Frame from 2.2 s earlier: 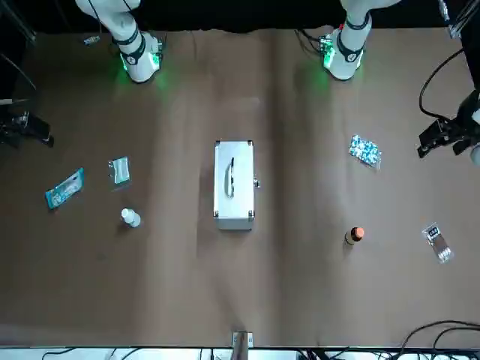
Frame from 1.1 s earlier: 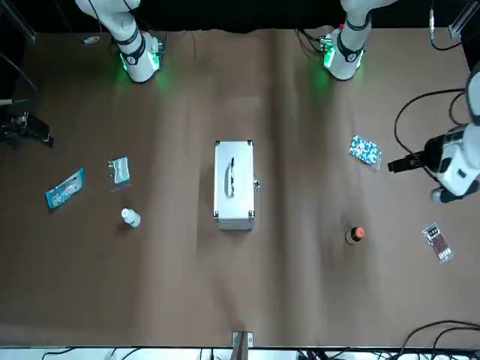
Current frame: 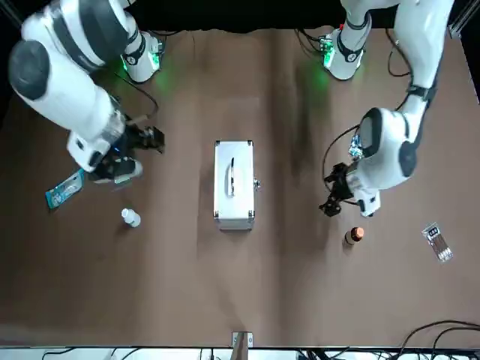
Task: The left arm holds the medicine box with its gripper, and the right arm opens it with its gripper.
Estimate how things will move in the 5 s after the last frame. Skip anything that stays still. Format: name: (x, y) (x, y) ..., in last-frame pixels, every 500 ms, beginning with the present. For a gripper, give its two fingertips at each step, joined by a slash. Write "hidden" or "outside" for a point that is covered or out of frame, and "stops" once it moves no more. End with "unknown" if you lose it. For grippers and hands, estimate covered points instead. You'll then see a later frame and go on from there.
left gripper: (162, 152)/(163, 146) (219, 164)/(222, 159) (225, 168)/(232, 164) (228, 171)/(239, 168) (229, 174)/(244, 172) (229, 175)/(244, 174) (229, 175)/(243, 174) (229, 175)/(242, 174) (230, 176)/(240, 175) (231, 176)/(237, 175) (231, 176)/(235, 175)
right gripper: (325, 179)/(330, 190) (301, 179)/(306, 188) (284, 179)/(288, 189) (268, 179)/(270, 189) (256, 178)/(256, 189) stops

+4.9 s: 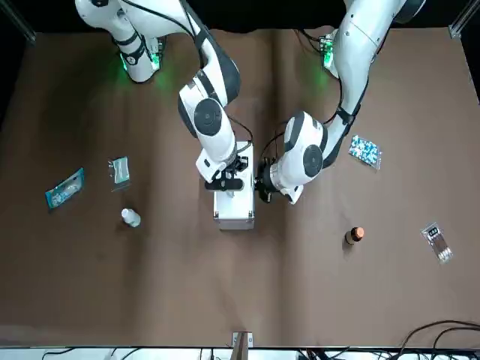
silver medicine box: (234, 184) (233, 184) (233, 184) (232, 183) (230, 182) (228, 181) (226, 181) (225, 181) stops
left gripper: (231, 176)/(235, 175) (230, 176)/(234, 175) (225, 176)/(229, 175) (220, 176)/(224, 173) (213, 176)/(216, 172) (204, 174)/(205, 170) (196, 174)/(196, 169) (194, 183)/(194, 178) (195, 190)/(193, 178) (192, 190)/(190, 178) (187, 179)/(187, 171)

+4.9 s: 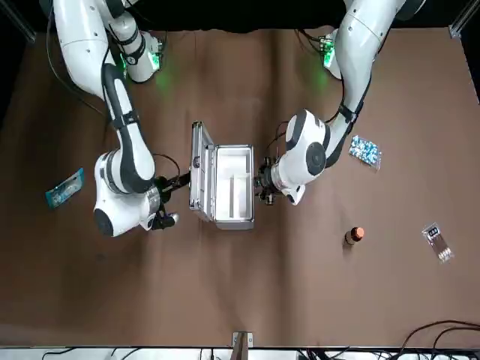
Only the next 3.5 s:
left gripper: (190, 181)/(190, 173) (176, 176)/(178, 168) (133, 183)/(131, 177) (78, 165)/(77, 158) (55, 153)/(56, 146) (53, 148)/(54, 140) (56, 149)/(56, 141) (58, 150)/(59, 141)
right gripper: (254, 178)/(256, 194) (269, 171)/(273, 189) (311, 182)/(315, 197) (367, 190)/(371, 203) (402, 183)/(406, 192) (411, 177)/(414, 185) (410, 169)/(413, 177) (408, 161)/(411, 169)

